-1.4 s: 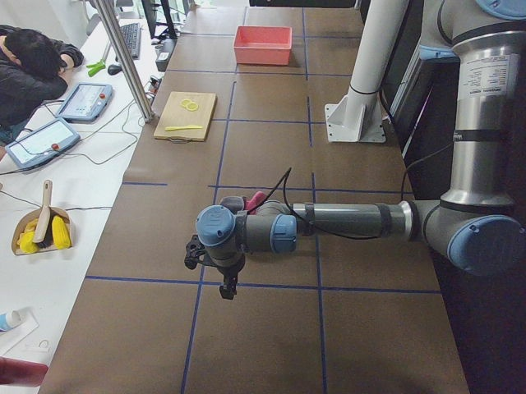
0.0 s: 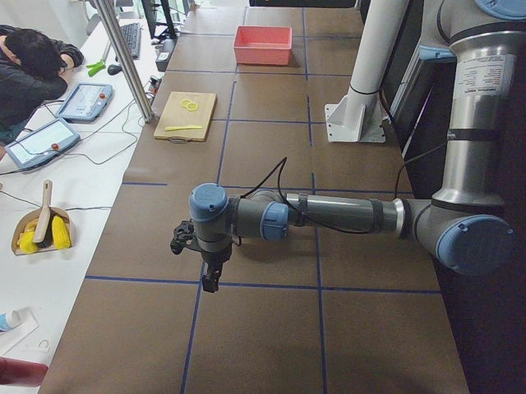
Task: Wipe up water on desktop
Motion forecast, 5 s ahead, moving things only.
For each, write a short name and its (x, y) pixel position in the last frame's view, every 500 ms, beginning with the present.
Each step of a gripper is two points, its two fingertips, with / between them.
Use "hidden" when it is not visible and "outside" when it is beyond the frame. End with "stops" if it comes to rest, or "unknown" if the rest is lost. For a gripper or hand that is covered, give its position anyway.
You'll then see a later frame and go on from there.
pink and grey cloth: hidden hidden hidden (242, 214) (242, 214) (242, 214) (242, 214) (242, 213) (241, 212) (239, 204) (233, 177)
robot's left gripper: (216, 288)/(226, 261) (210, 267)/(222, 241) (215, 237)/(224, 212) (230, 219)/(235, 196) (236, 217)/(241, 196) (237, 220)/(241, 200) (237, 218)/(241, 202) (239, 214)/(241, 204) (240, 208)/(241, 207) (240, 199)/(240, 198) (232, 173)/(232, 172)

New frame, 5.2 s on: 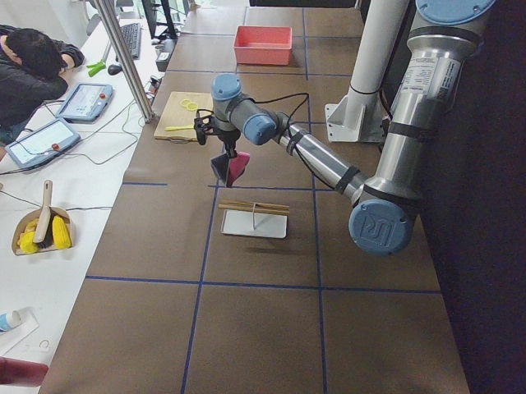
pink and grey cloth: (230, 167) (239, 138) (246, 114) (246, 102) (246, 91) (246, 88) (247, 86) (250, 82) stops
robot's left gripper: (231, 158)/(230, 158) (238, 123)/(238, 122) (248, 100)/(248, 99) (253, 85)/(252, 84) (248, 78)/(247, 77) (243, 76)/(243, 75) (246, 74)/(245, 74) (250, 70)/(249, 70) stops
robot's right gripper: (266, 4)/outside (261, 9)/(255, 3) (255, 13)/(245, 8) (252, 39)/(239, 34) (258, 60)/(244, 55) (265, 71)/(250, 64) (266, 74)/(252, 67) (267, 74)/(252, 67) (267, 75)/(252, 68) (264, 76)/(255, 72) (259, 75)/(259, 75)

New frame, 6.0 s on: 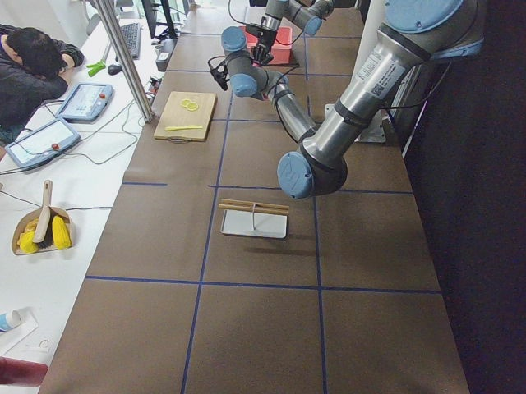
pink and grey cloth: (258, 83) (259, 81) (260, 80) (261, 78) (270, 88) (277, 97) (275, 99) (273, 102) (271, 92) (271, 92) (271, 103)
robot's left gripper: (249, 94)/(237, 78) (228, 129)/(224, 110) (211, 164)/(218, 145) (211, 220)/(222, 198) (229, 260)/(240, 235) (232, 266)/(242, 239) stops
robot's right gripper: (258, 74)/(258, 74) (261, 71)/(261, 71) (264, 69)/(264, 69) (265, 69)/(265, 69) (273, 76)/(273, 76) (282, 89)/(282, 89) (275, 104)/(275, 104) (274, 100)/(274, 99) (277, 82)/(277, 82) (279, 75)/(279, 74) (278, 89)/(278, 89)

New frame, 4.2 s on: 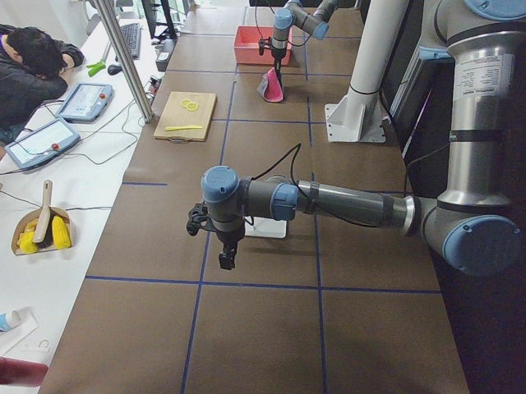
pink and grey cloth: (270, 85) (271, 96) (271, 107) (272, 104) (269, 94) (256, 72) (254, 52) (258, 33) (261, 19) (261, 28) (262, 38)
robot's right gripper: (278, 77)/(278, 77) (278, 78)/(278, 77) (278, 97)/(278, 97) (279, 103)/(279, 102) (278, 85)/(278, 85) (265, 65)/(265, 64) (256, 31)/(256, 31) (261, 11)/(261, 11) (265, 7)/(265, 7) (266, 10)/(265, 3) (265, 7)/outside

